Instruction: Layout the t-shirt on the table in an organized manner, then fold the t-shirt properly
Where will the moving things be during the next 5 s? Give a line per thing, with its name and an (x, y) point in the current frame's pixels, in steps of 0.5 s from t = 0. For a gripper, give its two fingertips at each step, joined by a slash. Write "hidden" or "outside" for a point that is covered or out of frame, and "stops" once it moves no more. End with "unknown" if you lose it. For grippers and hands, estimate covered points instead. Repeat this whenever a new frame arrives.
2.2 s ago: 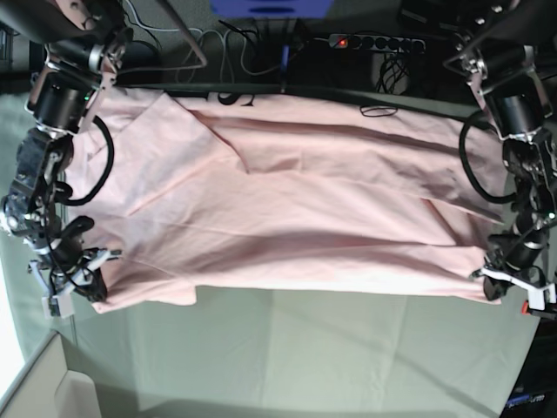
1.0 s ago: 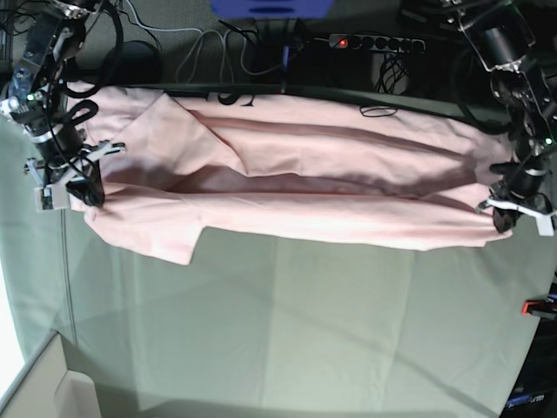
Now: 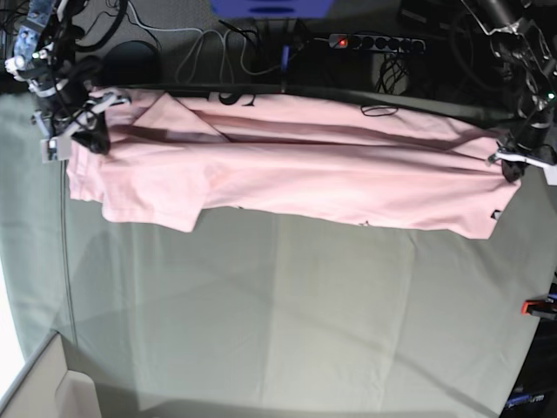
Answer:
pink t-shirt: (279, 160) (279, 160) (279, 160) (279, 160) (279, 160) (282, 159) (282, 159) (282, 159) (282, 159) (278, 157) (268, 157)
robot's left gripper: (511, 177)/(510, 178) (503, 165)/(501, 167) (516, 159)/(492, 174) (519, 161)/(492, 178) (519, 162)/(492, 179) (531, 171)/(506, 190) (529, 175)/(503, 194) (504, 173)/(478, 190) (494, 178)/(481, 187) (482, 174)/(480, 175) (473, 190)/(470, 191)
robot's right gripper: (104, 149)/(103, 149) (115, 133)/(107, 134) (85, 171)/(63, 170) (118, 205)/(92, 203) (113, 206)/(111, 206) (81, 173)/(80, 173) (106, 150)/(88, 148) (102, 157)/(74, 154) stops

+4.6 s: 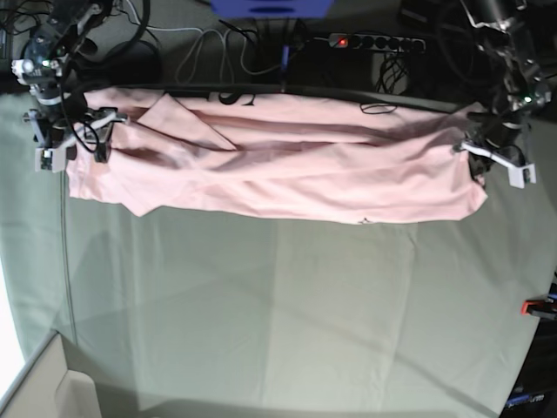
pink t-shirt: (277, 157) (266, 157) (247, 156) (238, 156) (231, 156) (226, 156) (224, 155) stops
robot's left gripper: (476, 171)/(473, 172) (456, 194)/(453, 194) (338, 198)/(334, 197) (267, 186)/(263, 185) (253, 191)/(249, 189) (256, 223)/(237, 215) (316, 162)/(316, 162) (246, 127)/(246, 127) (322, 179)/(322, 179) (378, 206)/(378, 206) (470, 207)/(453, 210)
robot's right gripper: (104, 156)/(77, 153) (104, 157)/(76, 155) (110, 160)/(82, 158) (108, 161)/(81, 158) (109, 161)/(81, 159) (109, 161)/(81, 159) (108, 169)/(80, 167) (106, 172)/(78, 169) (105, 171)/(76, 169) (109, 160)/(83, 156) (101, 149)/(76, 144)

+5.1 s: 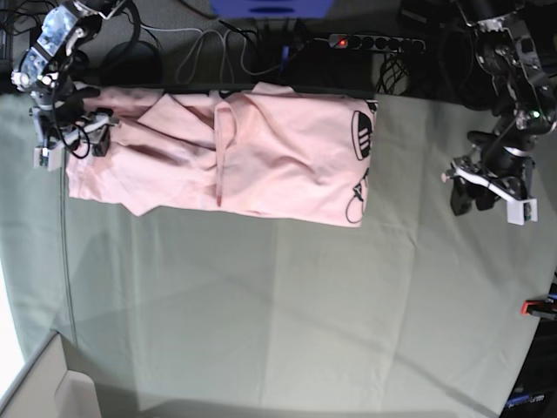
pink t-shirt: (223, 152) (223, 152) (228, 153) (252, 156) (289, 158) (300, 157) stops
robot's left gripper: (476, 206)/(455, 209) (474, 195)/(454, 198) (473, 190)/(452, 194) (484, 192)/(464, 196) (530, 179)/(511, 187) (532, 166)/(514, 174) (532, 170)/(515, 178) (527, 170)/(510, 178) (529, 171)/(512, 179) (530, 167)/(513, 175) (540, 159)/(523, 168)
robot's right gripper: (103, 149)/(79, 143) (126, 145)/(105, 142) (124, 149)/(119, 149) (183, 166)/(177, 168) (307, 173)/(302, 177) (348, 171)/(344, 176) (360, 189)/(332, 220) (258, 171)/(257, 172) (341, 102)/(340, 103) (286, 186)/(285, 187) (348, 122)/(347, 123)

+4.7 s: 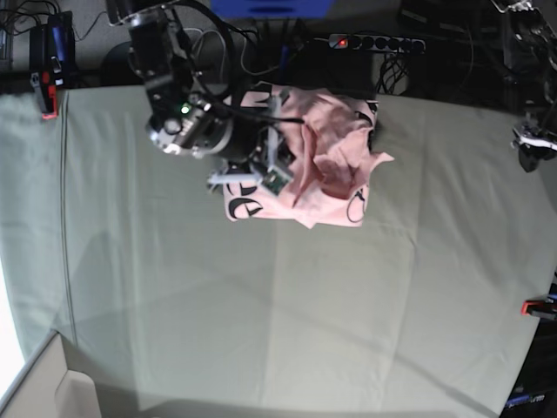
pink t-shirt: (298, 156) (302, 154) (306, 153) (304, 153) (299, 153) (295, 154) (294, 154) (296, 154) (289, 176) (248, 181) (230, 183)
robot's left gripper: (541, 158)/(525, 168) (539, 159)/(523, 168) (534, 158)/(517, 168) (519, 167)/(501, 176) (485, 183)/(456, 191) (395, 164)/(355, 159) (370, 156)/(332, 153) (353, 160)/(342, 159) (348, 202)/(342, 199) (236, 239)/(232, 231) (236, 229)/(233, 221)
robot's right gripper: (288, 159)/(287, 160) (375, 130)/(375, 131) (278, 190)/(278, 191) (227, 200)/(226, 200) (222, 222)/(221, 223) (200, 221)/(187, 229) (200, 210)/(187, 219) (200, 204)/(188, 212) (176, 208)/(163, 215) (110, 212)/(97, 216) (99, 209)/(86, 212)

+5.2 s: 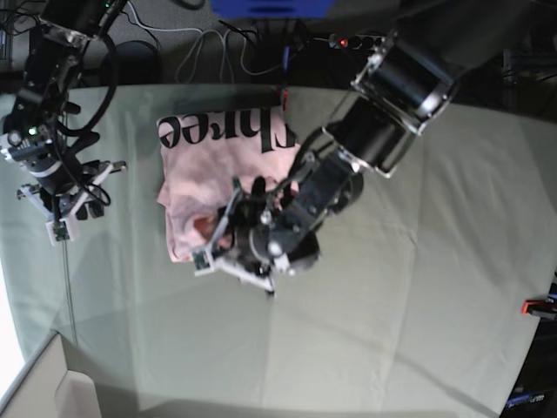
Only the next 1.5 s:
robot's left gripper: (238, 246)/(231, 225) (311, 342)/(293, 312) (515, 170)/(513, 170) (438, 41)/(438, 41)
robot's right gripper: (100, 209)/(86, 212) (95, 192)/(82, 195) (72, 107)/(71, 107) (161, 21)/(160, 21)

